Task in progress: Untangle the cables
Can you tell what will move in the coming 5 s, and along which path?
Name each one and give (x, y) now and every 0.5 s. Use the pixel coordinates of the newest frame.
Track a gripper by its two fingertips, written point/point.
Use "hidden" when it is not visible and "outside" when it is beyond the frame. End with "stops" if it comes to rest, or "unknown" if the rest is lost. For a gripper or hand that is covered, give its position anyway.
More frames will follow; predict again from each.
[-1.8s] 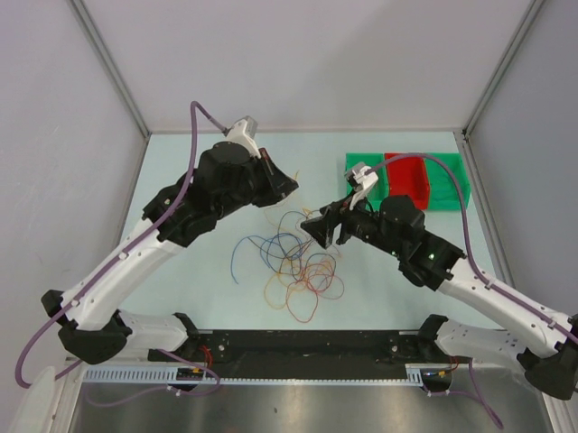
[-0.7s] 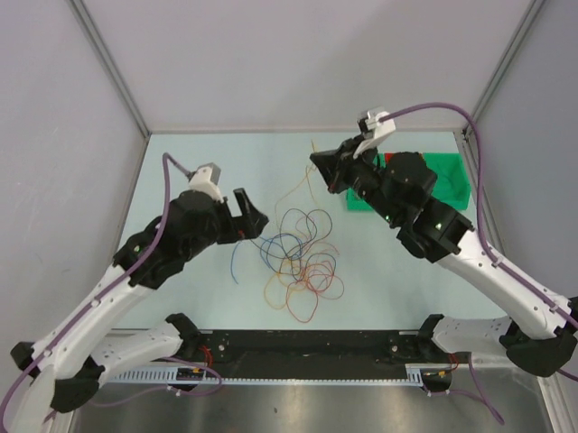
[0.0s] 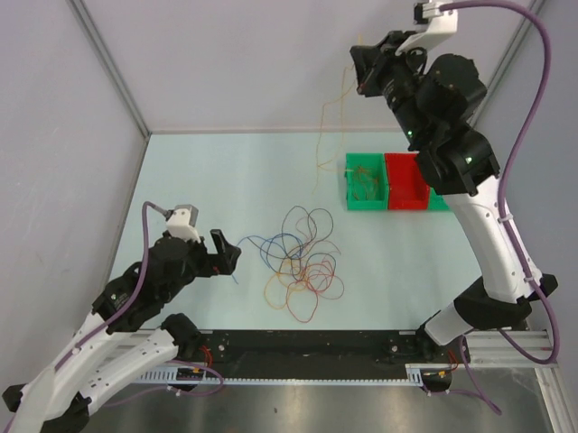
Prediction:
yellow cable: (334, 122) (388, 132) (401, 134) (411, 146) (425, 147) (417, 153) (413, 162) (412, 171) (408, 176) (404, 180) (403, 183)
robot's right gripper: (356, 47)/(356, 47) (413, 27)/(413, 27) (428, 53)/(428, 53) (435, 66)/(435, 66) (453, 73)/(453, 73) (440, 80)/(440, 80) (433, 109)/(433, 109) (429, 127)/(429, 127) (414, 140)/(414, 140) (404, 155)/(404, 155) (394, 176)/(394, 176)

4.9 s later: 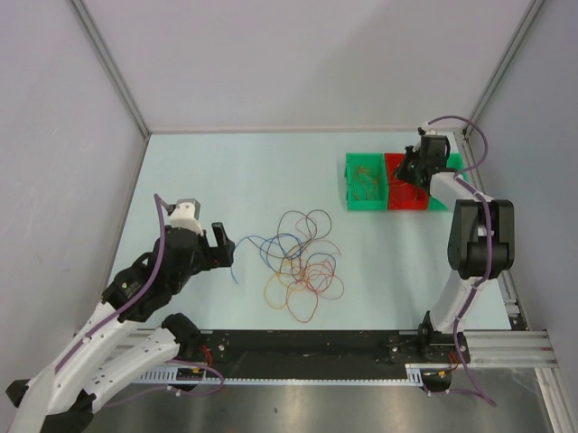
yellow cable: (404, 183) (401, 183) (398, 186) (397, 192) (395, 194) (394, 195) (394, 196) (396, 195) (397, 187) stops
robot's right gripper: (395, 174)/(395, 174) (395, 184)/(395, 184) (387, 156)/(406, 160) (393, 143)/(414, 148) (379, 197)/(397, 203) (390, 193)/(401, 198) (392, 192)/(397, 194) (396, 193)/(396, 193) (402, 166)/(402, 166) (405, 167)/(405, 167) (404, 171)/(404, 171)

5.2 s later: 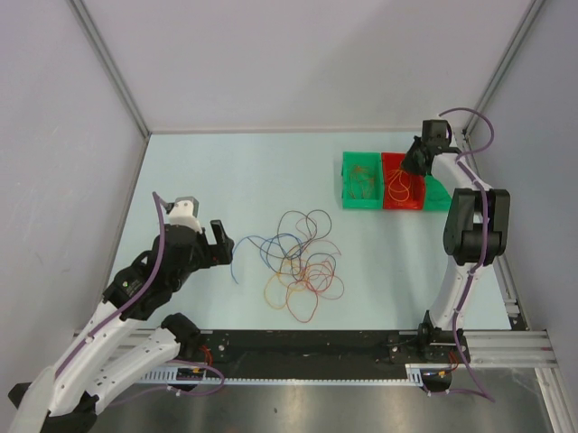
dark blue cable: (291, 254) (291, 254) (291, 254) (291, 254) (291, 254) (291, 252) (293, 245) (303, 203) (313, 185) (317, 219) (320, 241)
light blue cable: (266, 253) (266, 253) (266, 253) (266, 253) hidden hidden (266, 253) (274, 253) (282, 253) stops
light orange cable: (289, 281) (289, 281) (289, 281) (289, 281) (289, 281) (290, 280) (292, 276) (299, 270) (305, 266) stops
robot's left gripper: (199, 244)/(231, 241) (199, 244)/(231, 241) (200, 244)/(232, 242) (221, 247)/(251, 247) (269, 261)/(295, 266) (284, 270)/(303, 272) (298, 266)/(298, 266) (313, 179)/(313, 179) (290, 191)/(290, 191) (306, 220)/(306, 220) (311, 230)/(311, 230)
robot's right gripper: (403, 168)/(403, 168) (400, 173)/(400, 173) (388, 157)/(407, 167) (398, 168)/(420, 178) (367, 213)/(390, 219) (364, 223)/(387, 229) (364, 223)/(387, 228) (365, 219)/(387, 224) (366, 209)/(388, 211) (340, 217)/(349, 207) (327, 226)/(329, 215)

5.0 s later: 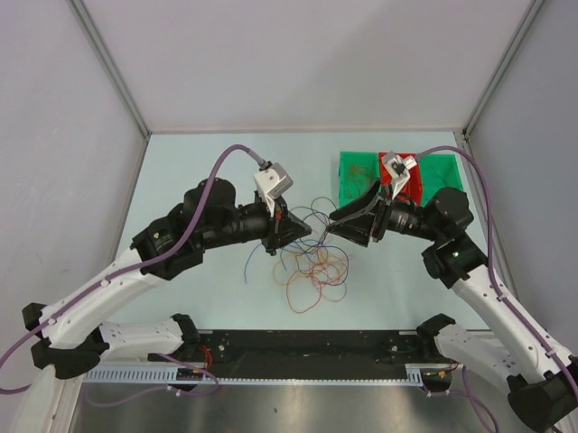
dark blue cable: (320, 242) (323, 227) (358, 189) (406, 137) (422, 132) (441, 140) (452, 144) (447, 153) (444, 165) (450, 156) (458, 145)
robot's left gripper: (311, 230)/(311, 230) (294, 216)/(318, 240) (234, 238)/(264, 253) (233, 249)/(263, 264) (230, 249)/(259, 263) stops
robot's right gripper: (327, 226)/(329, 215) (323, 213)/(323, 213) (358, 164)/(358, 164) (409, 127)/(409, 127) (431, 107)/(431, 107) (451, 108)/(451, 108) (466, 116)/(466, 116) (459, 124)/(459, 124) (450, 146)/(450, 146) (450, 163)/(450, 163) (470, 129)/(470, 129)

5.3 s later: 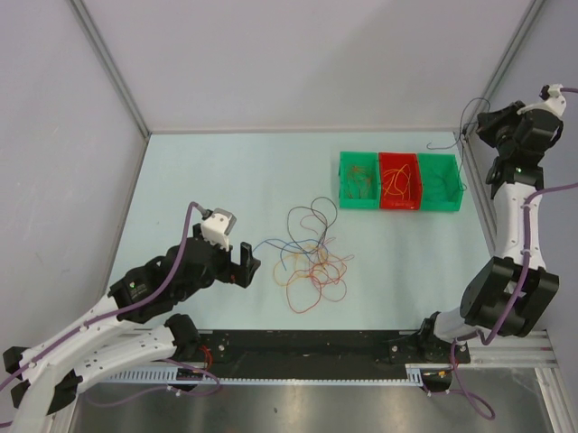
dark blue cable: (461, 139) (454, 147) (446, 156) (447, 163) (447, 170) (447, 172) (441, 176) (437, 180) stops
robot's left gripper: (229, 248)/(259, 261) (229, 248)/(259, 261) (230, 249)/(260, 261) (230, 248)/(260, 261) (230, 249)/(260, 261) (230, 248)/(260, 261) (229, 248)/(260, 260) (228, 248)/(259, 260) (228, 248)/(258, 260) (229, 248)/(259, 260) (251, 250)/(280, 261)
robot's right gripper: (480, 115)/(480, 115) (466, 126)/(466, 126) (462, 134)/(462, 134) (464, 147)/(464, 147) (480, 160)/(480, 160) (479, 162)/(479, 162) (445, 168)/(445, 168) (438, 184)/(438, 184) (438, 166)/(448, 174) (439, 143)/(452, 152) (377, 207)/(390, 212)

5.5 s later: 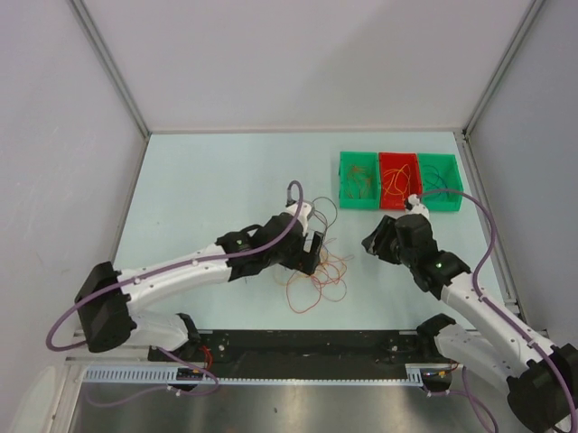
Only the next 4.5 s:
pink cable: (323, 263) (323, 263) (322, 251) (310, 192) (305, 221) (299, 251) (295, 253) (292, 253) (289, 251) (287, 250)
robot's left gripper: (291, 250)/(319, 261) (313, 253)/(330, 260) (326, 243)/(326, 243) (277, 147)/(277, 147) (301, 219)/(301, 219) (292, 219)/(292, 219) (281, 229)/(281, 229) (275, 225)/(275, 225) (269, 223)/(269, 223) (263, 219)/(263, 219)
robot's right gripper: (364, 242)/(377, 246) (365, 247)/(378, 252) (365, 247)/(377, 252) (365, 244)/(378, 249) (357, 228)/(372, 229) (334, 226)/(349, 229) (307, 226)/(321, 231) (297, 225)/(309, 231) (291, 221)/(300, 227) (289, 218)/(294, 222)

